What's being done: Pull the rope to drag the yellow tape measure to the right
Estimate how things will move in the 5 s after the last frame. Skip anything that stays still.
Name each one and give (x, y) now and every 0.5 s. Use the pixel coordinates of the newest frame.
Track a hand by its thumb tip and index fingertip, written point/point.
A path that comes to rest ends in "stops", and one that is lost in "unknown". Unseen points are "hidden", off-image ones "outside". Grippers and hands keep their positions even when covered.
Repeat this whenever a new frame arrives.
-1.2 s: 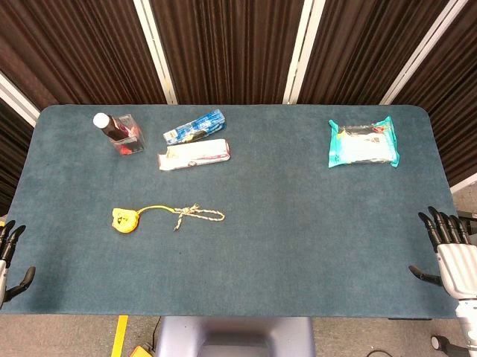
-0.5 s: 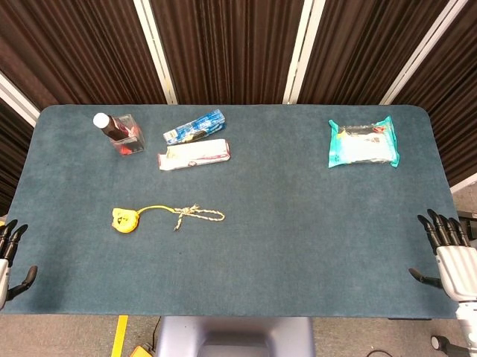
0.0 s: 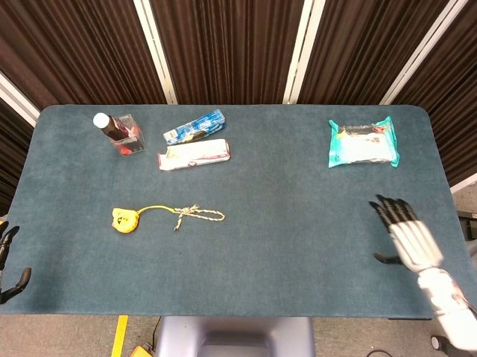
yellow tape measure: (125, 220) (125, 220) (125, 220) (125, 220) (125, 220) (125, 220) (126, 220) (131, 220) (163, 220) (212, 221) (254, 227)
knotted beige rope loop: (197, 213) (197, 213) (197, 213) (197, 213) (197, 213) (197, 214) (198, 216) (206, 216) (240, 211) (289, 204) (332, 205)
left robot hand: (29, 268)/(19, 227) (16, 268)/(1, 229) (8, 268)/(0, 229) (4, 268)/(0, 229) (1, 270)/(0, 230) outside outside outside outside (4, 270)/(0, 230) (13, 270)/(0, 230)
right robot hand: (374, 254)/(370, 202) (285, 237)/(262, 196) (246, 230)/(229, 200) (230, 229)/(218, 207) (225, 231)/(214, 214) (223, 229)/(217, 219) (223, 228)/(220, 224) (234, 220)/(231, 216) (271, 209)/(268, 204) (320, 199)/(317, 195) (363, 197)/(361, 193)

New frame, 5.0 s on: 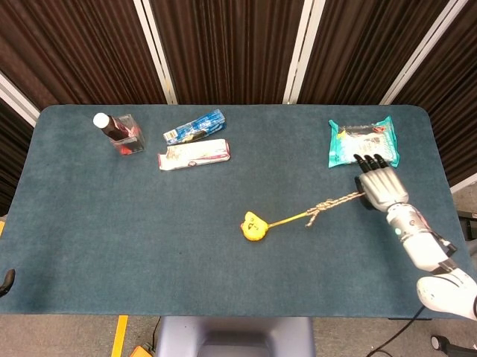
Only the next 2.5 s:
yellow tape measure: (254, 227) (287, 227) (295, 226) stops
knotted beige rope loop: (332, 205) (364, 201) (368, 205) (366, 210) stops
left robot hand: (13, 270)/(0, 230) (16, 270)/(2, 229) (17, 269)/(2, 229) (16, 269)/(2, 228) (16, 269)/(2, 228) (22, 268)/(11, 228)
right robot hand: (363, 197)/(361, 193) (396, 194)/(395, 189) (396, 197)/(392, 179) (374, 204)/(374, 156) (368, 242)/(370, 186) (407, 269)/(412, 213)

